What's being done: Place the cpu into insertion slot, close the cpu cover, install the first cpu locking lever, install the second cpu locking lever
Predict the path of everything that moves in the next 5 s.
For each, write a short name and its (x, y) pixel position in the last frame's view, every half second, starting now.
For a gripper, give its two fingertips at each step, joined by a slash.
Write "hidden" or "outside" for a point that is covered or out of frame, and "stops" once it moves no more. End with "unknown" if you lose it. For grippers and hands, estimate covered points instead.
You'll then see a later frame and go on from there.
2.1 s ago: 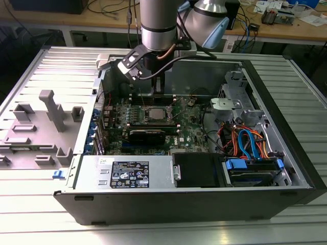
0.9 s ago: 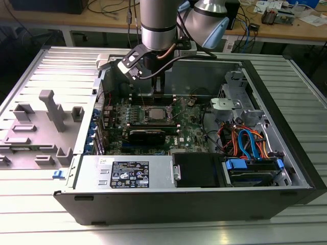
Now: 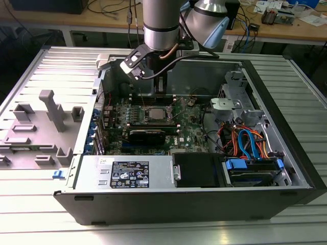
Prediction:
gripper: (160, 101)/(160, 101) (162, 101)/(162, 101) (163, 101)/(163, 101) (163, 100)/(163, 100) (164, 100)/(164, 100) (166, 100)/(166, 100) (168, 100)/(168, 100) stops

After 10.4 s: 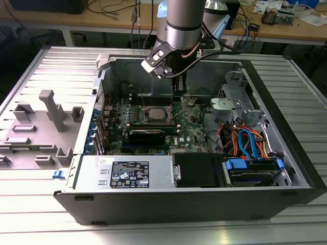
gripper: (176, 100)/(176, 100) (177, 100)/(177, 100) (177, 100)/(177, 100) (178, 100)/(178, 100) (179, 100)/(179, 100) (181, 100)/(181, 100) (181, 100)/(181, 100) stops

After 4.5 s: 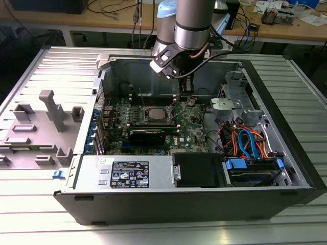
gripper: (183, 100)/(183, 100) (183, 100)/(183, 100) (183, 100)/(183, 100) (183, 100)/(183, 100) (186, 101)/(186, 100) (191, 101)/(191, 101) (190, 103)/(190, 103) (189, 105)/(189, 105) (187, 105)/(187, 105) stops

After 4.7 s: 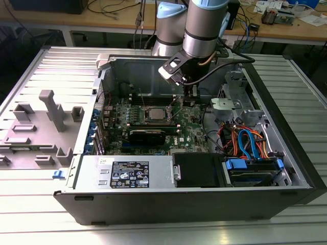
gripper: (186, 105)/(186, 105) (186, 105)/(186, 105) (185, 105)/(185, 105) (184, 105)/(184, 105) (184, 105)/(184, 105) (183, 105)/(183, 105) (183, 105)/(183, 105) (181, 105)/(181, 105) stops

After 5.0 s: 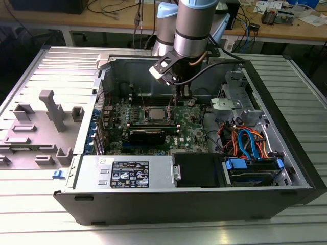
gripper: (179, 105)/(179, 105) (178, 105)/(178, 105) (177, 105)/(177, 105) (176, 105)/(176, 105) (176, 105)/(176, 105) (175, 105)/(175, 105) (173, 105)/(173, 105) (173, 105)/(173, 105) (173, 105)/(173, 105) (172, 105)/(172, 105) (170, 106)/(170, 106)

